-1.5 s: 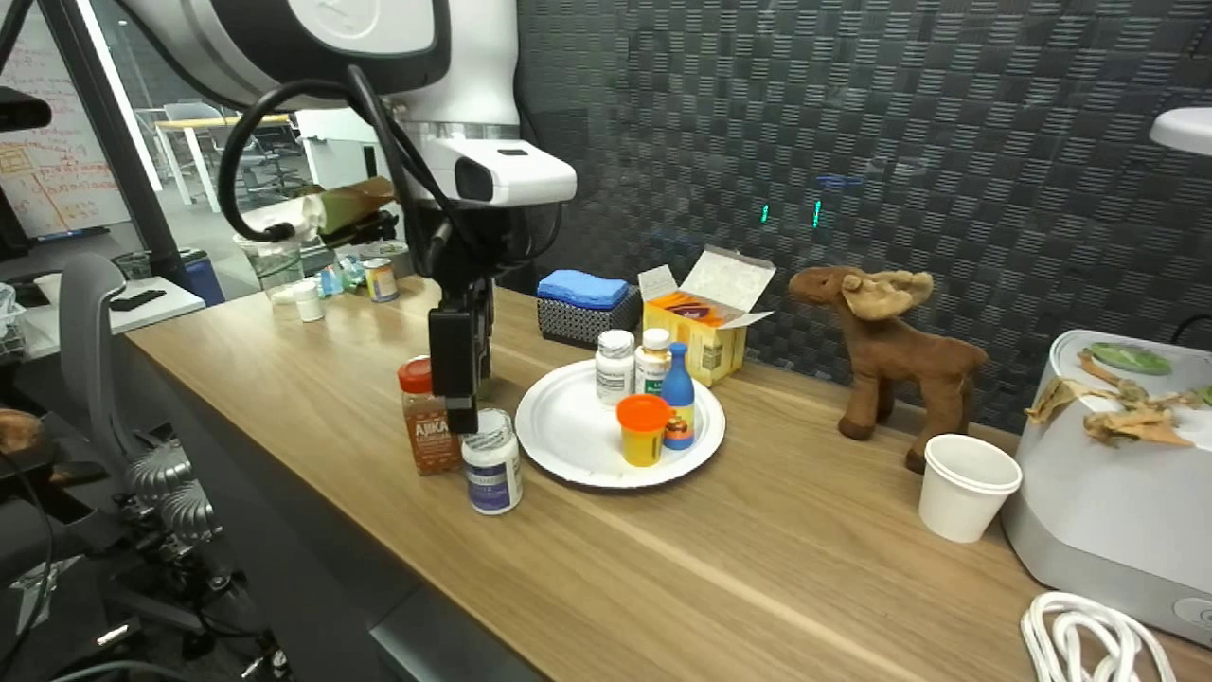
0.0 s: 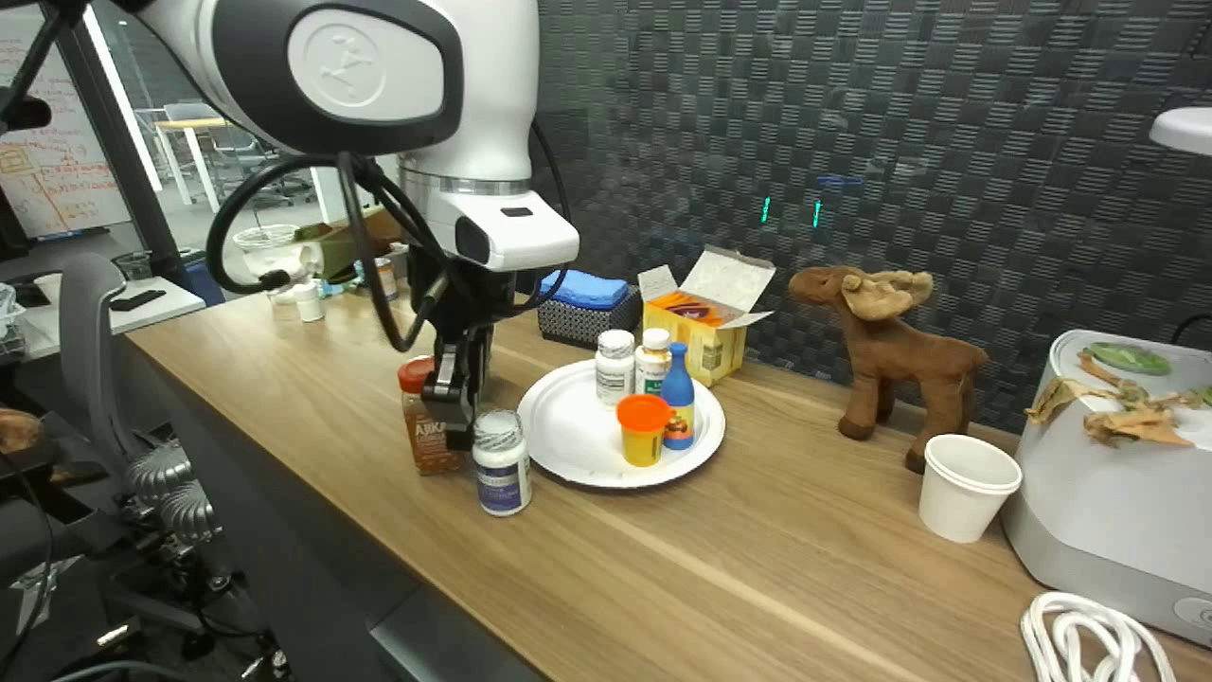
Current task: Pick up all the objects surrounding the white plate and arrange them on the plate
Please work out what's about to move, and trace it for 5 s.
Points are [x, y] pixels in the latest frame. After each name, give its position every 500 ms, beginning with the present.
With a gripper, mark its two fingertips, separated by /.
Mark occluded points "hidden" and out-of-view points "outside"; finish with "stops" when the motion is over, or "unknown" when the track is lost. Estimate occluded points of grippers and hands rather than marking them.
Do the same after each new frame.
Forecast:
white pill bottle with purple label: [502, 464] [509, 467] [516, 469] [517, 468] [524, 464] [532, 432] [556, 404] [575, 402] [577, 414] [585, 420] [598, 426]
gripper: [460, 449]/[461, 448] [474, 460]/[482, 426] [495, 454]/[505, 396] [498, 477]/[509, 421] [509, 475]/[514, 441] [513, 449]/[516, 419] [549, 396]/[546, 370] [570, 410]/[562, 385] [568, 425]/[560, 399] [577, 431]/[569, 404] [594, 438]/[586, 410]

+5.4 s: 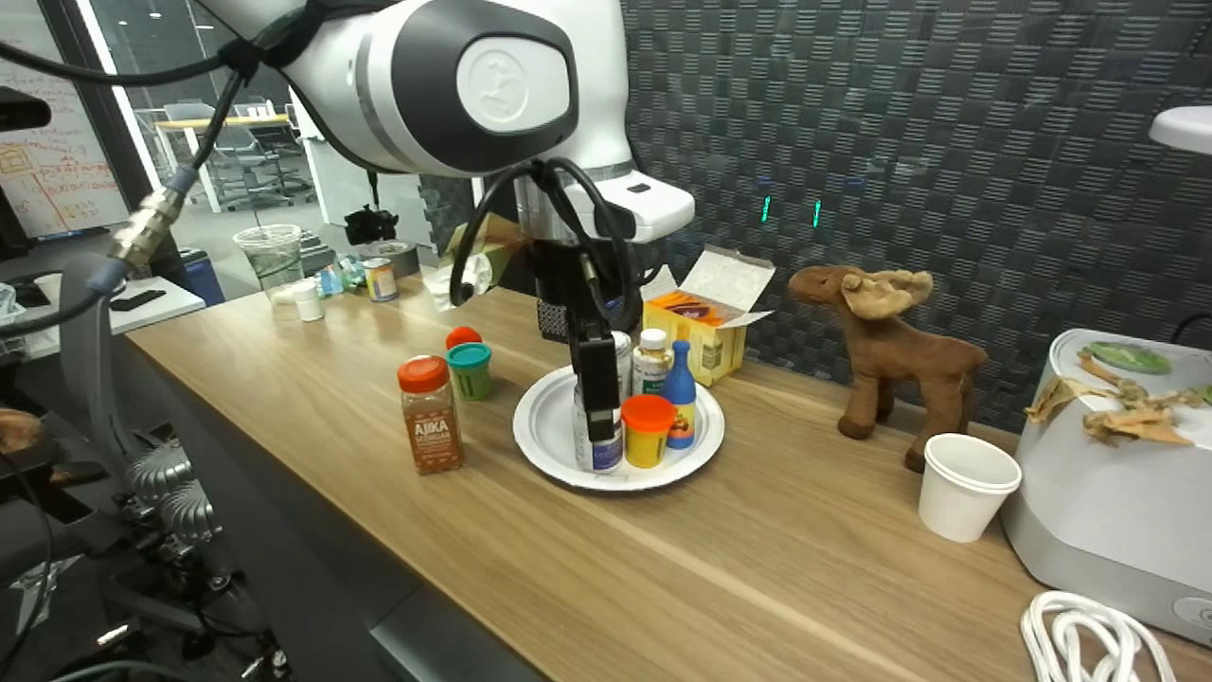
spice jar with red lid: [430, 415] [430, 415] [430, 415] [430, 415] [430, 415] [430, 415] [428, 413] [466, 394] [510, 371] [553, 352] [578, 369]
gripper: [602, 438]/[589, 389] [567, 381]/[555, 334] [501, 352]/[490, 312] [468, 373]/[460, 331] [447, 385]/[440, 339] [430, 394]/[426, 348] [419, 399]/[417, 373] [438, 385]/[437, 360] [502, 342]/[497, 318] [550, 339]/[540, 317] [572, 359]/[561, 337]

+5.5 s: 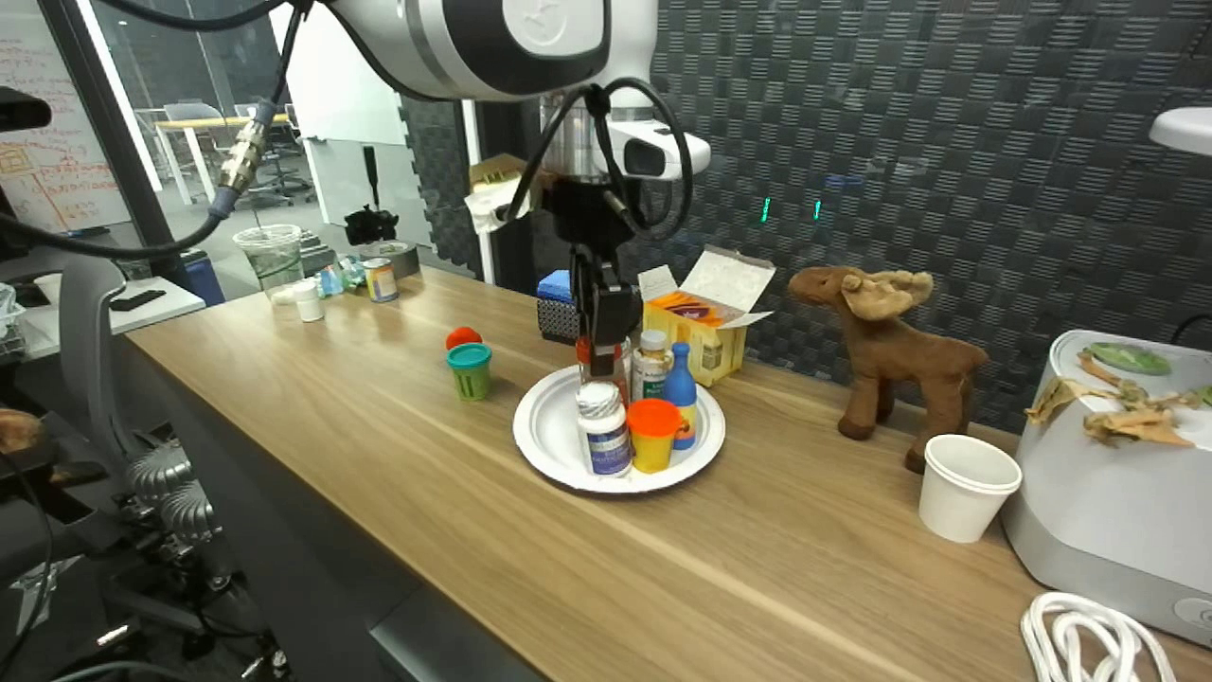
green tub with teal lid: [472, 373] [472, 373] [472, 373] [472, 373] [472, 373] [472, 373] [472, 373] [472, 373] [473, 372] [477, 368] [496, 370]
gripper: [602, 374]/[590, 352] [617, 374]/[606, 352] [619, 352]/[599, 316] [573, 289]/[548, 261] [535, 298]/[505, 275] [510, 331]/[474, 310] [491, 354]/[453, 332] [483, 366]/[442, 344] [480, 372]/[443, 353] [479, 372]/[455, 360] [508, 369]/[484, 354]

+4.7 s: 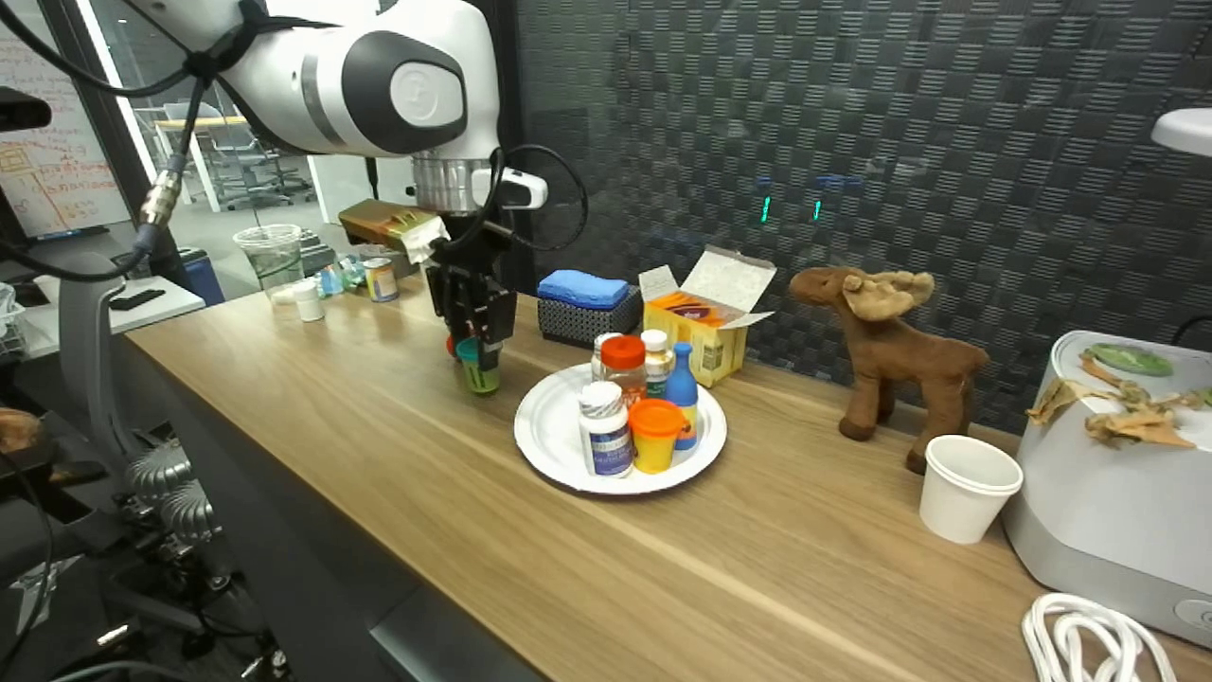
green tub with teal lid: [479, 366] [511, 375] [532, 390] [553, 406] [569, 421] [575, 427] stops
gripper: [489, 367]/[465, 355] [519, 379]/[497, 362] [534, 383]/[516, 359] [563, 409]/[548, 381] [570, 432]/[555, 405] [581, 434]/[559, 399] [562, 350]/[533, 317] [522, 301]/[495, 273] [499, 323]/[473, 296] [480, 330]/[456, 303] [458, 338]/[435, 310]

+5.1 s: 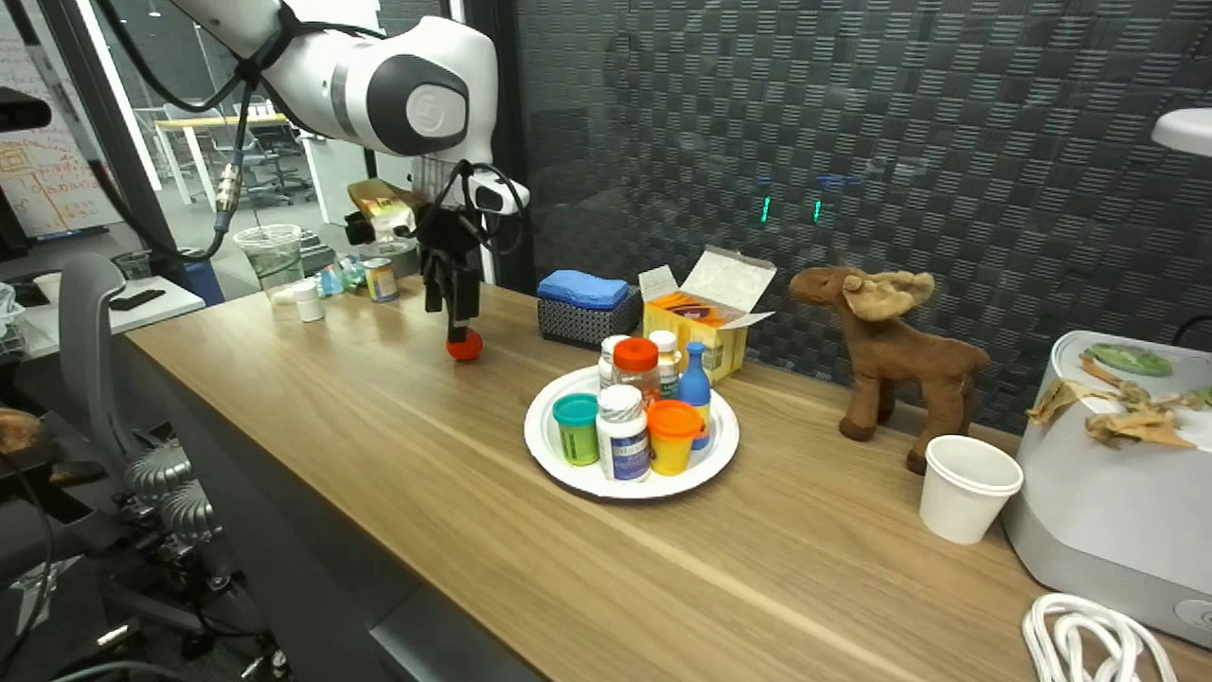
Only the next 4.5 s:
small red toy fruit: [464, 345] [464, 345] [465, 344] [467, 342] [489, 335] [513, 335] [528, 356] [555, 370] [575, 399] [575, 404]
gripper: [457, 341]/[434, 313] [461, 348]/[438, 321] [462, 356]/[444, 334] [463, 358]/[452, 343] [485, 350]/[475, 335] [506, 352]/[500, 336] [516, 374]/[514, 356] [542, 390]/[545, 371] [556, 399]/[563, 371] [570, 372]/[577, 332]

